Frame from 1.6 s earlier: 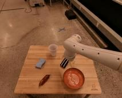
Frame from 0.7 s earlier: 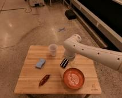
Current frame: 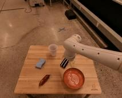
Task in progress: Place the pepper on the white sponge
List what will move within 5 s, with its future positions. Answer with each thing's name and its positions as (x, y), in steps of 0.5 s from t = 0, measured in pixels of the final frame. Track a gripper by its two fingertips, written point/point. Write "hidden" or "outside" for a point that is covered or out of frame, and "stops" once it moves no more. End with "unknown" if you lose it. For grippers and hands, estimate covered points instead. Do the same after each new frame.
dark red pepper: (44, 80) (44, 80) (44, 80) (44, 80) (44, 80) (44, 80) (45, 80) (48, 78) (54, 71) (59, 68) (59, 68)
robot's right gripper: (71, 67)/(62, 58) (63, 71)/(54, 63) (59, 75)/(49, 69) (56, 78)/(46, 72) (53, 80)/(43, 75) (52, 81)/(42, 76) (49, 79)/(44, 77) (49, 75)/(46, 74) (52, 70)/(50, 69) (50, 69)/(48, 68) (44, 66)/(42, 66)

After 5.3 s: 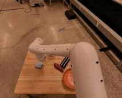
dark red pepper: (59, 68) (59, 68) (59, 68) (59, 68) (59, 68) (59, 68) (59, 68) (59, 68) (59, 68) (59, 68) (55, 67)
robot's right gripper: (46, 66)/(42, 64) (50, 66)/(39, 61) (54, 68)/(41, 65) (57, 67)/(45, 65) (60, 65)/(48, 64) (61, 66)/(49, 64) (61, 68)/(49, 66) (61, 68)/(49, 66) (62, 67)/(50, 66) (60, 67)/(49, 67) (56, 67)/(51, 67)

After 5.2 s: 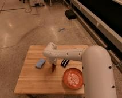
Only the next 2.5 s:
dark red pepper: (54, 67) (50, 63) (46, 61) (43, 61) (40, 61) (39, 61)
robot's right gripper: (54, 65)/(52, 65) (50, 62)/(49, 62) (46, 60)/(45, 60) (43, 59)/(41, 59) (44, 60)/(35, 60) (43, 60)/(35, 60)

